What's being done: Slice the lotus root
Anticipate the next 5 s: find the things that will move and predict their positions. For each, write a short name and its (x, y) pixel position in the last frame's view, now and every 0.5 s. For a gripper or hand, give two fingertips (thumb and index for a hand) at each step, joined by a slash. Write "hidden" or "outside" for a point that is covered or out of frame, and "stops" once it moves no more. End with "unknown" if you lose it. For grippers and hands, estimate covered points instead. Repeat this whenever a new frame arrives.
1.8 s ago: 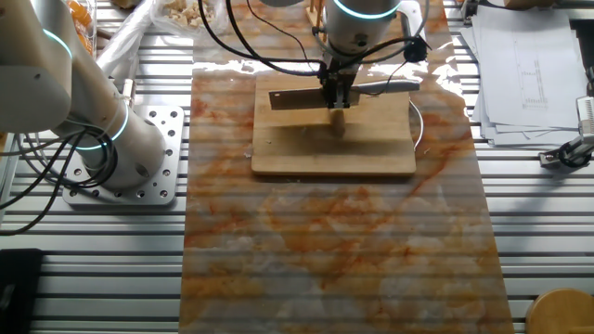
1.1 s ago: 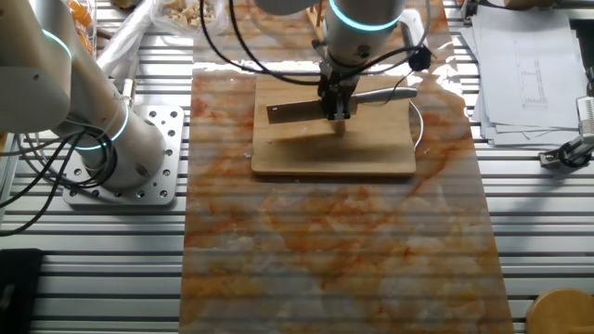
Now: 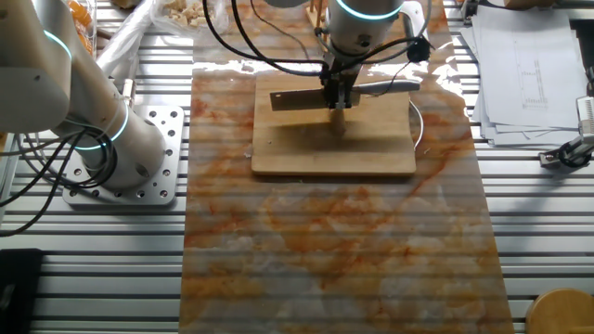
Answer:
steel cleaver: (339, 96) (336, 97) (337, 102) (339, 107) (342, 109) (340, 109) (340, 109) (340, 108) (337, 108) (335, 108) (331, 109)
gripper: (329, 105)/(329, 106) (327, 107)/(327, 108) (328, 109)/(328, 110) (330, 115)/(330, 116) (331, 117)/(331, 117) (331, 117)/(331, 118) (331, 118)/(331, 118) (329, 117)/(329, 117) (326, 118)/(326, 119) stops

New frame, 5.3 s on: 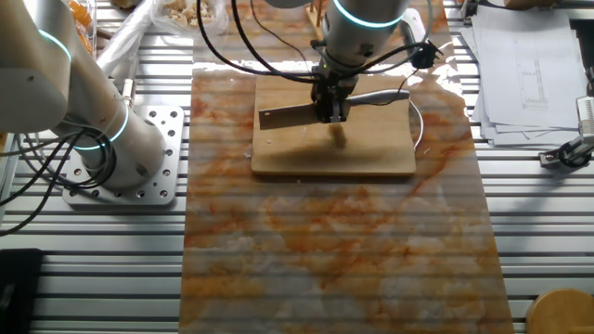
steel cleaver: (329, 110) (337, 103) (336, 108) (335, 111) stops
gripper: (319, 120)/(319, 120) (326, 113)/(326, 113) (323, 111)/(323, 112) (325, 122)/(325, 123) (325, 120)/(325, 121) (326, 120)/(326, 121) (327, 121)/(327, 121) (326, 122)/(326, 122) (327, 123)/(327, 123) (332, 127)/(332, 127) (326, 123)/(326, 123)

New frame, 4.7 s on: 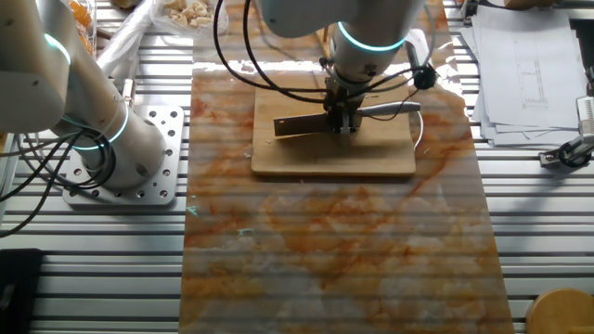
gripper: (331, 128)/(331, 128) (326, 117)/(326, 117) (326, 121)/(326, 121) (325, 123)/(326, 123) (329, 124)/(329, 124) (331, 128)/(331, 129) (331, 128)/(331, 128) (330, 128)/(330, 129) (332, 133)/(333, 134) (329, 126)/(329, 127) (329, 129)/(329, 129)

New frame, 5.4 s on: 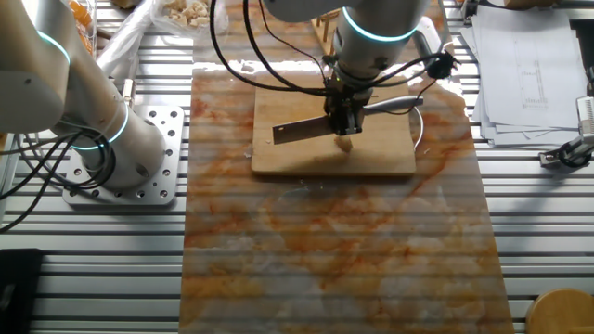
steel cleaver: (342, 121) (344, 124) (343, 125) (342, 125) (343, 127) (347, 133) (346, 135) (344, 131) (347, 111) (344, 107) (346, 122)
gripper: (332, 130)/(332, 131) (335, 135)/(335, 136) (336, 141)/(336, 141) (333, 134)/(333, 134) (334, 138)/(334, 138) (334, 141)/(334, 142) (336, 143)/(336, 143) (336, 143)/(336, 143) (333, 120)/(333, 120) (333, 116)/(333, 116) (335, 133)/(335, 133)

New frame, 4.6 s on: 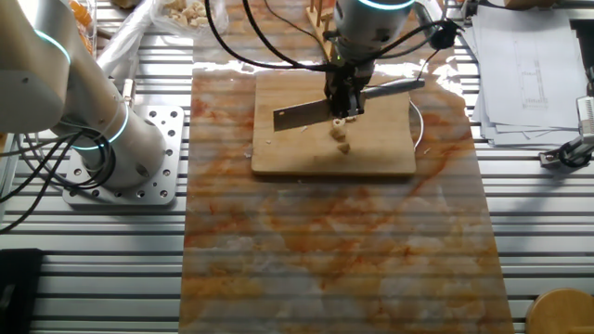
steel cleaver: (343, 106) (346, 126) (349, 134) (351, 137) (353, 137) (352, 136) (353, 136) (353, 134) (353, 131) (354, 134) (351, 137)
human hand: outside outside outside outside outside (343, 105)/(333, 114) (342, 101)/(332, 110) (324, 87)/(313, 90) outside outside outside
gripper: (331, 116)/(332, 117) (337, 137)/(337, 137) (339, 144)/(339, 144) (340, 146)/(340, 147) (342, 144)/(342, 145) (340, 144)/(341, 145) (341, 144)/(341, 144) (341, 143)/(341, 144) (341, 138)/(341, 138) (342, 142)/(342, 142) (339, 145)/(339, 145)

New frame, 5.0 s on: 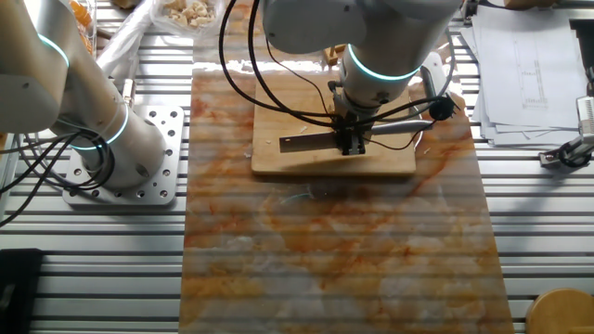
gripper: (339, 145)/(339, 145) (340, 143)/(340, 143) (339, 143)/(339, 144) (340, 145)/(340, 145) (342, 146)/(342, 146) (342, 145)/(342, 145) (347, 145)/(347, 146) (346, 144)/(346, 145) (345, 144)/(345, 145) (347, 149)/(347, 149) (344, 133)/(344, 133)

